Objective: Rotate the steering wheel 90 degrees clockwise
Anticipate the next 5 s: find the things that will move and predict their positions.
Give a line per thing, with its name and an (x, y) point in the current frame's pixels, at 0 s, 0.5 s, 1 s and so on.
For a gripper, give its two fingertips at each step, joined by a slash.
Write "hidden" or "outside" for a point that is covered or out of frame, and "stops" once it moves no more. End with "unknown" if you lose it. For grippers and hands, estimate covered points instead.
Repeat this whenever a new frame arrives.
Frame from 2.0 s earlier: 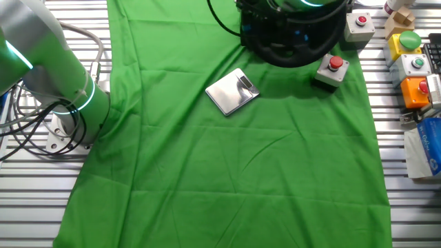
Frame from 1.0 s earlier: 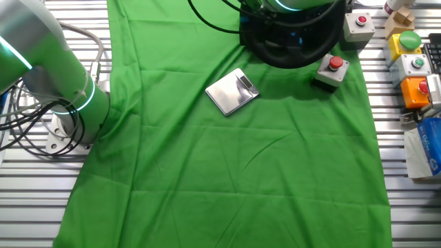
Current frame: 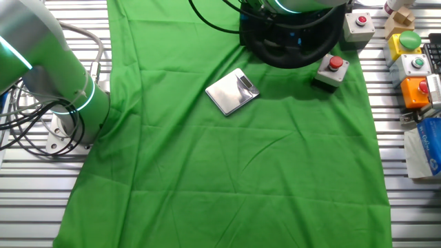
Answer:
gripper: outside/(252, 7) outside/(252, 7) outside/(252, 7) outside/(254, 1) outside outside outside outside outside/(261, 2) (242, 5)/(267, 12) (234, 13)/(263, 21)

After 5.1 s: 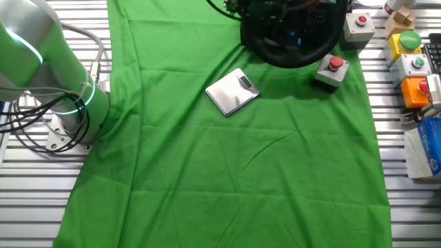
gripper: (235, 15)/(264, 23) (241, 25)/(264, 33) (245, 27)/(257, 33) (251, 30)/(251, 30) (251, 25)/(251, 25) (248, 18)/(248, 18) (249, 11)/(249, 11) (252, 7)/(252, 7) (257, 1)/(257, 1) outside outside

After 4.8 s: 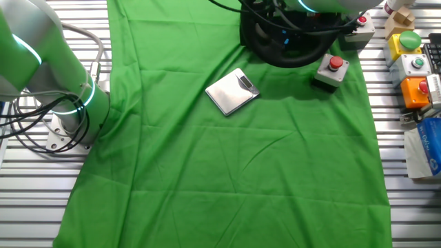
gripper: outside outside outside outside (263, 3)/(263, 3) (260, 16)/(260, 16) (261, 22)/(261, 22) stops

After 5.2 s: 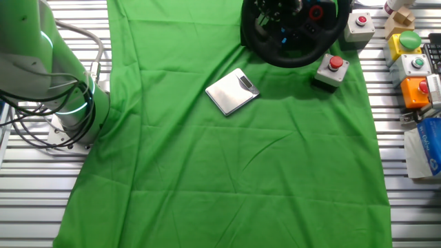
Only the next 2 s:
gripper: (261, 23)/(261, 23) (261, 23)/(261, 23) (261, 27)/(261, 27) (267, 57)/(267, 57) (274, 80)/(274, 80)

